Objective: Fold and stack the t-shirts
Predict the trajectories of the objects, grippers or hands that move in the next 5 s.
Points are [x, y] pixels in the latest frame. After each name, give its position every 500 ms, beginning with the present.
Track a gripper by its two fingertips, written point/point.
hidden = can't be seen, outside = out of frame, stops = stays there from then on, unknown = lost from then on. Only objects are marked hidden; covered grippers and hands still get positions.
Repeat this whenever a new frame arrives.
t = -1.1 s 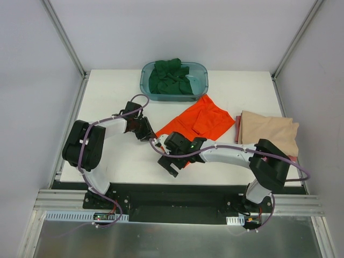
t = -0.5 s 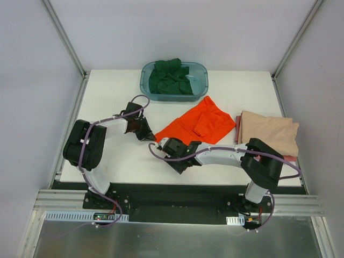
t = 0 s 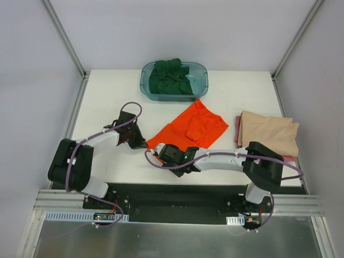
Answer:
orange t-shirt: [188, 133] [164, 152] [157, 159] [161, 155] [165, 153] [166, 153] [166, 153] [168, 151] [172, 153] stops
robot's left gripper: [147, 145]/[147, 145] [127, 138]/[128, 138] [130, 134]/[130, 133] [148, 124]/[148, 124] [163, 125]/[164, 125] [162, 123]/[178, 119] [168, 131]/[183, 127] [174, 131]/[189, 127] [160, 141]/[176, 135] [149, 135]/[165, 129] [132, 140]/[147, 132]
robot's right gripper: [177, 171]/[177, 170] [151, 182]/[151, 181] [158, 170]/[158, 169] [176, 159]/[176, 158] [186, 160]/[187, 160] [189, 159]/[204, 158] [163, 168]/[174, 162] [172, 163]/[185, 159] [183, 145]/[197, 144] [192, 138]/[206, 138] [188, 153]/[204, 155]

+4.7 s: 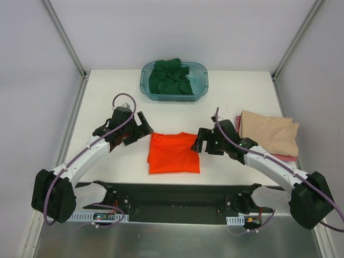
orange t-shirt: [174, 154] [174, 154] [175, 154] [188, 150] [223, 135] [242, 124] [249, 122] [256, 125] [257, 127] stops
robot's left gripper: [137, 139]/[153, 131] [131, 141]/[146, 132] [129, 142]/[144, 132] [124, 142]/[139, 132] [122, 142]/[137, 132] [121, 142]/[136, 132] [120, 141]/[135, 131] [120, 141]/[135, 131] [119, 141]/[134, 131] [119, 141]/[134, 131] [120, 138]/[135, 128]
robot's right gripper: [192, 148]/[207, 150] [185, 153]/[200, 154] [185, 156]/[188, 156] [202, 146]/[203, 146] [236, 129]/[236, 129] [253, 120]/[253, 120] [260, 115]/[260, 114] [272, 119]/[272, 119] [277, 125]/[279, 125] [271, 125]/[291, 128] [255, 118]/[273, 126]

